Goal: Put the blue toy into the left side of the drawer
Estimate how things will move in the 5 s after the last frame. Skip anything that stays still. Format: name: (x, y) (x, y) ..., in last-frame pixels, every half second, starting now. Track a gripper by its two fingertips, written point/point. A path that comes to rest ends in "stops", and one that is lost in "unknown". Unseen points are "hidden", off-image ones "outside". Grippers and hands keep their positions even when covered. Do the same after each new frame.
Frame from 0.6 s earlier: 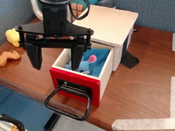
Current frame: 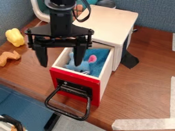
blue plush mouse toy: (80, 65) (80, 65) (80, 65) (80, 65) (83, 65) (80, 63) (69, 51) (57, 40) (44, 32) (39, 35) (40, 44)
black robot gripper: (44, 67)/(77, 65) (54, 66)/(83, 63) (63, 66)/(88, 60) (71, 67)/(93, 61) (73, 68)/(91, 63) (70, 66)/(78, 64) (57, 54)/(64, 52) (44, 42)/(50, 39) (31, 32)/(36, 30) (28, 33)/(33, 31) (31, 39)/(38, 37)

